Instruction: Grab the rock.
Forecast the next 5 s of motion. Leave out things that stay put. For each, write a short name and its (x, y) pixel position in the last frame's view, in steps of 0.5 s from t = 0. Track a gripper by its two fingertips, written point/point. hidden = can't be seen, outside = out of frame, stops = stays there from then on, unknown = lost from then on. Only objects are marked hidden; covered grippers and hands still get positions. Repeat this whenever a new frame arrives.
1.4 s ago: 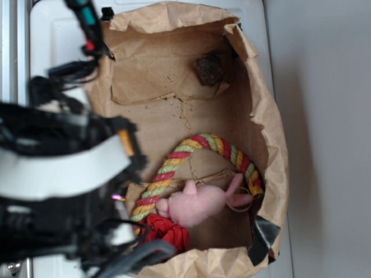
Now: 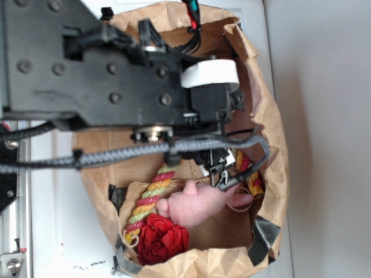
black robot gripper: (203, 72)/(213, 142) (199, 65)/(222, 130) (198, 64)/(223, 127) (197, 66)/(223, 128) (191, 67)/(222, 120) (187, 67)/(221, 110) (188, 64)/(223, 102) (193, 58)/(228, 94) (196, 57)/(230, 89) (200, 57)/(228, 83) (209, 61)/(226, 79)

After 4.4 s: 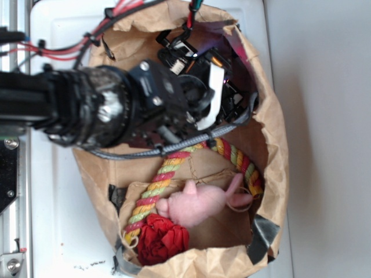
black robot gripper: (198, 56)/(228, 84) (207, 60)/(226, 80) (205, 58)/(228, 81) (190, 62)/(217, 102) (184, 41)/(206, 98) (188, 28)/(211, 94) (183, 43)/(202, 107) (185, 41)/(211, 101) (183, 43)/(216, 95) (175, 53)/(212, 98) (180, 64)/(214, 101)

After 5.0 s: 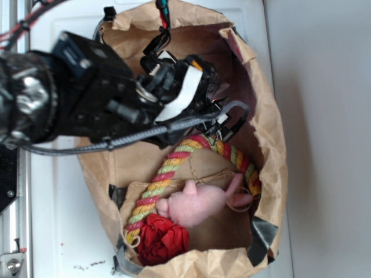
dark brown rock: (206, 74) hidden hidden hidden hidden hidden hidden hidden (227, 70) stops
black robot gripper: (180, 64)/(214, 101) (192, 63)/(223, 95) (204, 61)/(232, 89) (213, 64)/(236, 87) (219, 69)/(236, 86) (221, 70)/(237, 86) (220, 69)/(237, 87) (207, 72)/(228, 97) (200, 68)/(228, 98) (202, 68)/(231, 96) (205, 67)/(234, 94)

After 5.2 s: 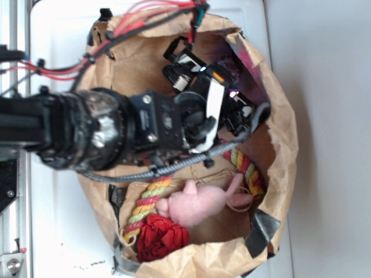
dark brown rock: (227, 70) hidden hidden hidden hidden (240, 75) (240, 75) (240, 75) (240, 75) (240, 75) hidden
black robot gripper: (206, 67)/(235, 93) (219, 69)/(241, 90) (231, 72)/(247, 88) (235, 72)/(250, 88) (230, 75)/(246, 93) (215, 82)/(234, 104) (201, 70)/(230, 100) (204, 65)/(238, 97) (212, 66)/(243, 95) (219, 66)/(248, 94) (227, 65)/(256, 91)

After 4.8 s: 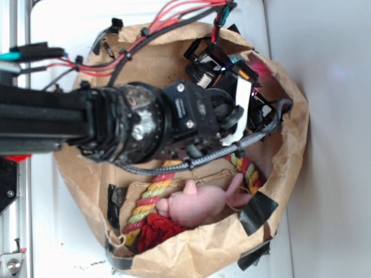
black robot gripper: (227, 65)/(255, 92) (235, 70)/(257, 90) (243, 75)/(258, 90) (235, 80)/(250, 97) (219, 88)/(238, 108) (198, 83)/(226, 112) (199, 78)/(229, 108) (206, 72)/(235, 102) (212, 67)/(242, 95) (217, 67)/(247, 95) (221, 68)/(251, 96)

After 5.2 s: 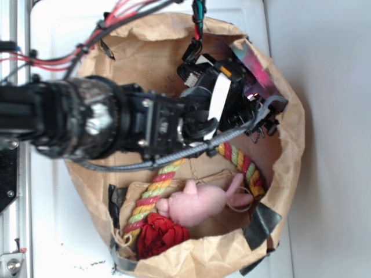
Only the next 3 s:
black robot gripper: (222, 68)/(252, 96) (228, 70)/(255, 94) (230, 71)/(253, 92) (221, 78)/(243, 100) (206, 90)/(229, 116) (217, 88)/(234, 119) (223, 87)/(238, 122)

